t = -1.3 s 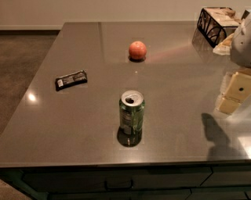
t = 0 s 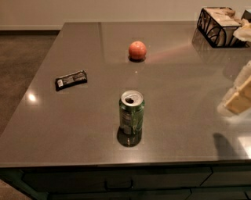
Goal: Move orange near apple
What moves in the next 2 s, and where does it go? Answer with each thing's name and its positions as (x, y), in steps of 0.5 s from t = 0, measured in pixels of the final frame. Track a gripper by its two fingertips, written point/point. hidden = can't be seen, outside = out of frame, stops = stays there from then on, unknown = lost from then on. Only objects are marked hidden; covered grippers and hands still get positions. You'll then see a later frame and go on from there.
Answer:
robot gripper: (234, 34)/(222, 112) (220, 40)/(215, 119) (217, 43)/(222, 118) (210, 45)/(226, 119) (194, 48)/(216, 121)

